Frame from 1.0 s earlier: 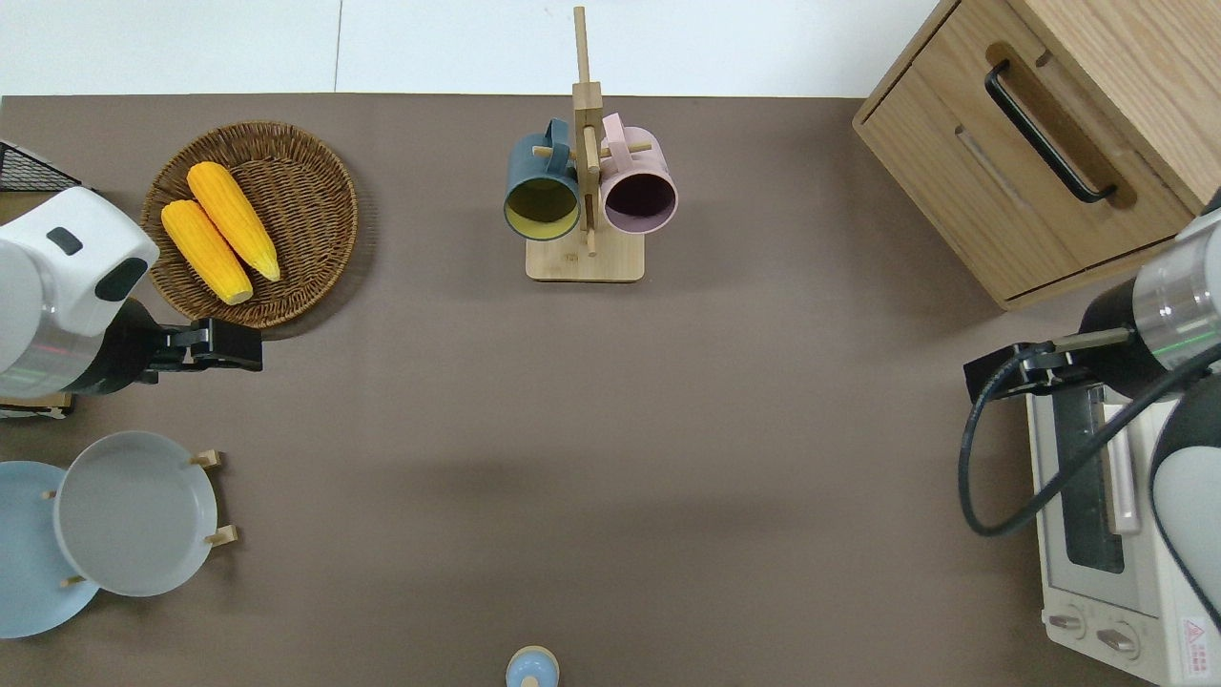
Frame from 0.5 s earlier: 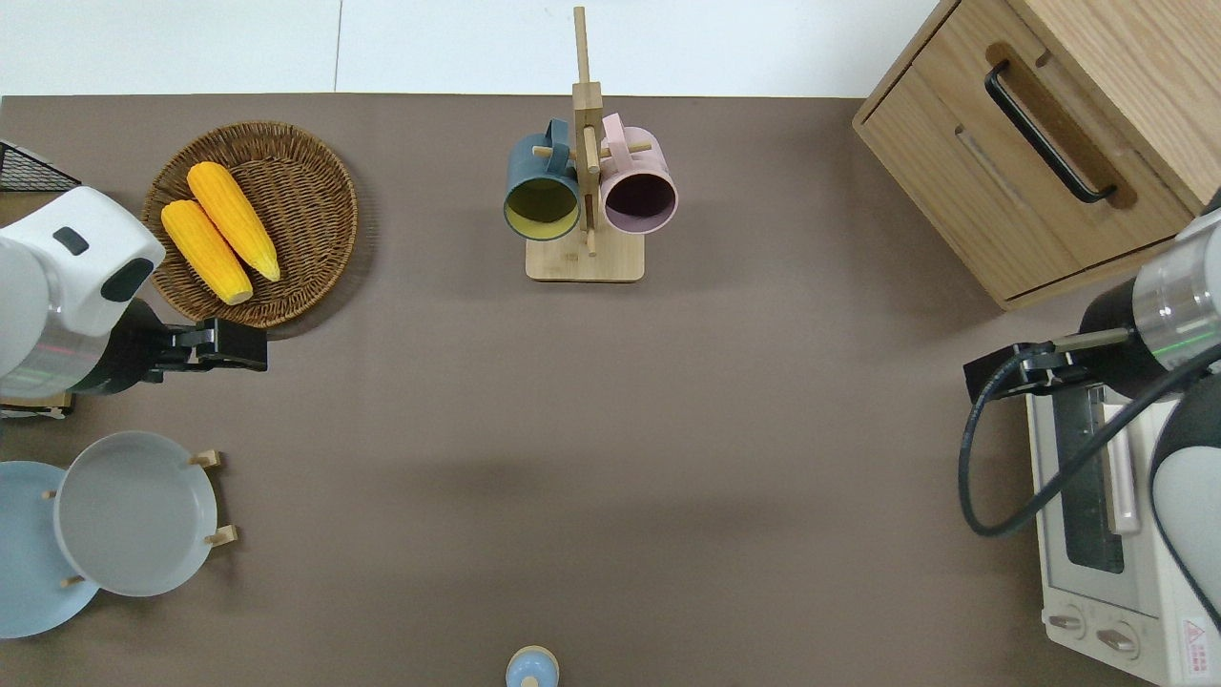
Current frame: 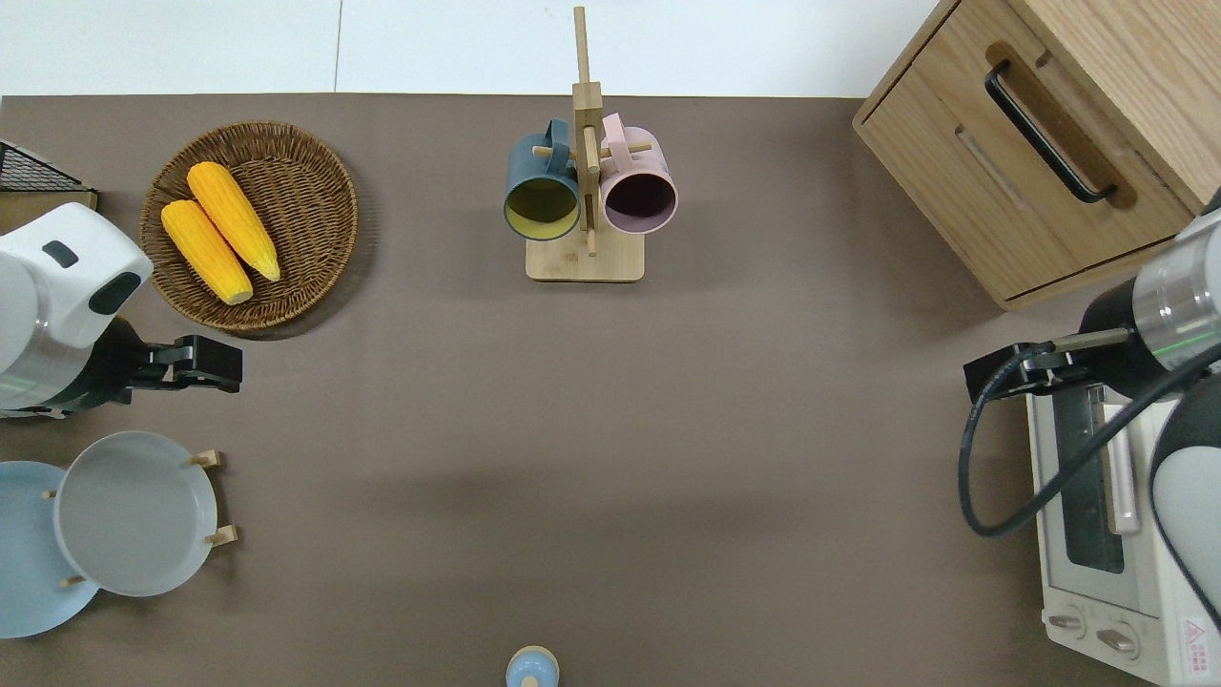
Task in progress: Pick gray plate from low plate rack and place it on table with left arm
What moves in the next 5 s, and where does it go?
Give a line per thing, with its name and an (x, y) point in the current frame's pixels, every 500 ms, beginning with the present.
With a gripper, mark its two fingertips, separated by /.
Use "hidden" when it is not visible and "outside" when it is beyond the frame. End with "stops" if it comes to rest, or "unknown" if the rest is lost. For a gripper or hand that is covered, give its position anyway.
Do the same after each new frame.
gray plate: (135, 513) (135, 513) (135, 513) (136, 513) (137, 513) (139, 512) (127, 507) (95, 507) (61, 512) (82, 505) (180, 483)
left gripper: (242, 355)/(238, 385) (155, 377)/(155, 409) (71, 443)/(74, 473) (97, 458)/(100, 487) (124, 473)/(126, 500) (103, 482)/(103, 507) (86, 481)/(86, 505) (47, 482)/(47, 505) (6, 487)/(6, 510) outside (124, 455)/(124, 482)

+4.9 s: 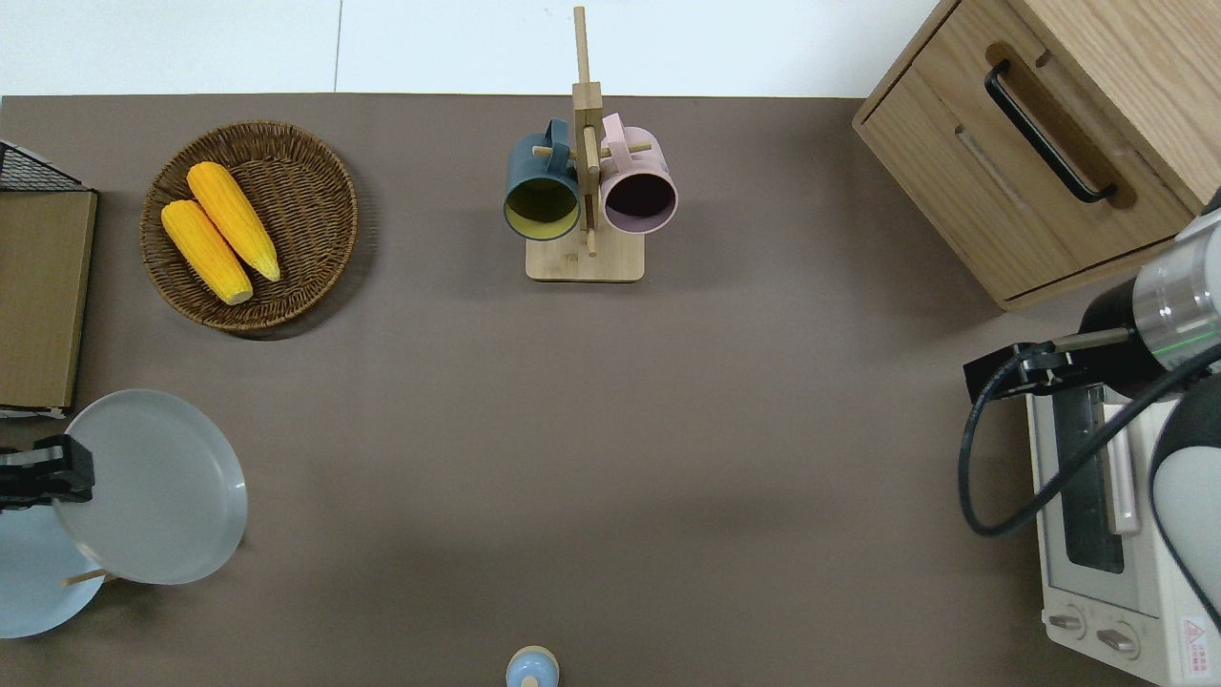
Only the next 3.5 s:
gray plate: (149, 487) (264, 475) (338, 468) (351, 465) (368, 457) (385, 449) stops
left gripper: (92, 458)/(92, 487) (214, 445)/(214, 470) (294, 437)/(294, 459) (305, 433)/(304, 456) (305, 423)/(304, 448) (305, 412)/(305, 441) (260, 382)/(260, 413) (224, 362)/(225, 391)

